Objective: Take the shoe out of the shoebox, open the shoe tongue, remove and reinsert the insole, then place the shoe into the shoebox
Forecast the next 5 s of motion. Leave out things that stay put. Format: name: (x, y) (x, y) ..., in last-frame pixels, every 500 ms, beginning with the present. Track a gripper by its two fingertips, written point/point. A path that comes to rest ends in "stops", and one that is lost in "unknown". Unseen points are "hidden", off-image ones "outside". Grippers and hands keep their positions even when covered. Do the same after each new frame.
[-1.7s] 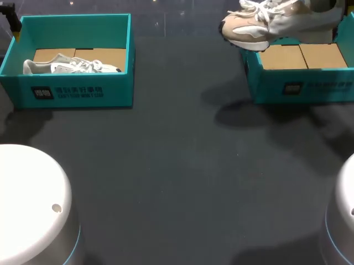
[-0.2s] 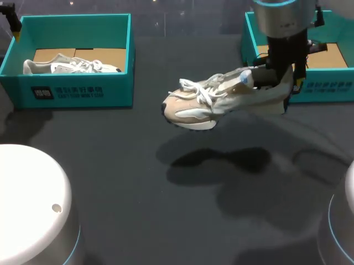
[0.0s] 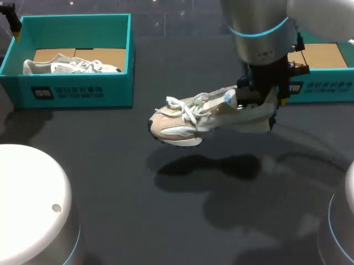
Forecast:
beige and white sneaker: (213, 115) (202, 126) (195, 142) (187, 156) (185, 162) (184, 167) (183, 169) (183, 171) stops
robot's right gripper: (273, 105)/(279, 104) (259, 122)/(265, 121) (254, 138)/(259, 138) (243, 151)/(248, 150) (238, 162)/(243, 161) (237, 164)/(242, 164) (236, 167)/(241, 167) (235, 168)/(240, 167) (226, 166)/(247, 164) (218, 161)/(247, 158) (212, 146)/(245, 140)

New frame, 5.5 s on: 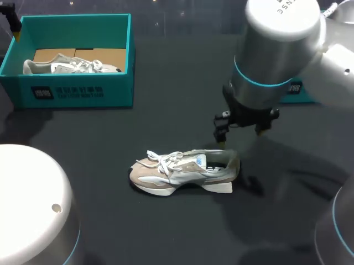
robot's right gripper: (222, 143)/(254, 134) (243, 143)/(270, 128) (262, 153)/(272, 135) (276, 154)/(271, 138) (280, 158)/(276, 140) (281, 163)/(277, 140) (280, 167)/(278, 141) (282, 173)/(279, 146) (271, 173)/(268, 147) (268, 173)/(264, 148) (258, 177)/(255, 152)

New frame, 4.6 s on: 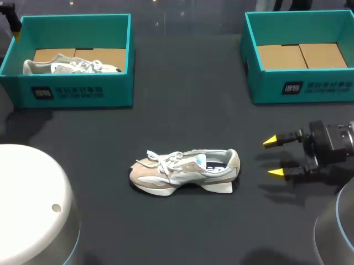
robot's right gripper: (268, 174)/(264, 148) (257, 178)/(253, 152) (244, 180)/(240, 155) (237, 183)/(233, 158) (232, 184)/(229, 159) (228, 184)/(225, 159) (225, 185)/(222, 161) (222, 185)/(218, 161) (220, 187)/(217, 162) (218, 187)/(215, 162) (217, 187)/(214, 162)

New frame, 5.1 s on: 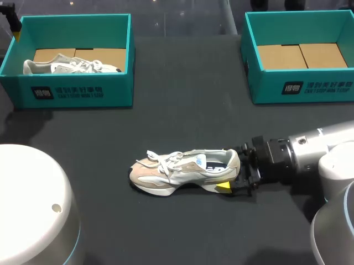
robot's left gripper: (15, 39)/outside (15, 39)/outside (15, 39)/outside (27, 41)/outside (51, 43)/(26, 62) (49, 44)/(25, 65) (71, 59)/(58, 84) (95, 74)/(98, 100) (116, 82)/(122, 108) (116, 83)/(124, 109) (124, 109)/(148, 131)

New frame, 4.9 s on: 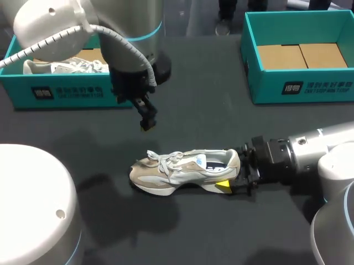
robot's left gripper: (123, 105)/(144, 129) (132, 119)/(163, 131) (136, 129)/(171, 137) (143, 133)/(177, 141) (156, 145)/(190, 152) (161, 146)/(195, 153) (169, 148)/(202, 155) (175, 153)/(206, 161) (175, 158)/(207, 167) (177, 161)/(207, 169) (178, 153)/(210, 160)

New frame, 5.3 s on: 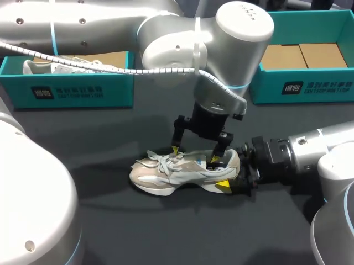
robot's left gripper: (179, 152)/(210, 159) (181, 156)/(211, 163) (176, 160)/(206, 167) (174, 160)/(203, 167) (174, 160)/(200, 168) (175, 157)/(195, 162) (180, 157)/(191, 161) (188, 159)/(189, 159) (172, 159)/(173, 159) (151, 161)/(153, 161) (143, 165)/(144, 165)

